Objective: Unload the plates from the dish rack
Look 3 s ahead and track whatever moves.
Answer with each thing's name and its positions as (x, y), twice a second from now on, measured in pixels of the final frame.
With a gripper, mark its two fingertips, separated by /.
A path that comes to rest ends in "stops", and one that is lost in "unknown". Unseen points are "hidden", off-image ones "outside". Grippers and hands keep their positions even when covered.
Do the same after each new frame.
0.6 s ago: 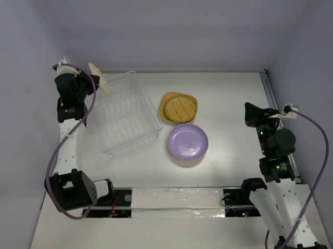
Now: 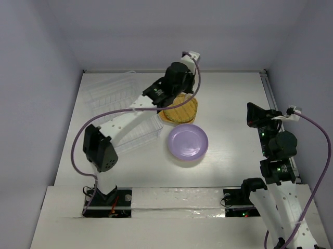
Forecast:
round orange woven plate: (187, 86) (185, 95) (179, 102) (175, 105) stops
left gripper: (186, 89)/(189, 90) (188, 97)/(191, 99) (185, 103)/(187, 105) (181, 104)/(186, 108) (177, 102)/(188, 109) (154, 95)/(158, 97) (120, 111)/(122, 112)

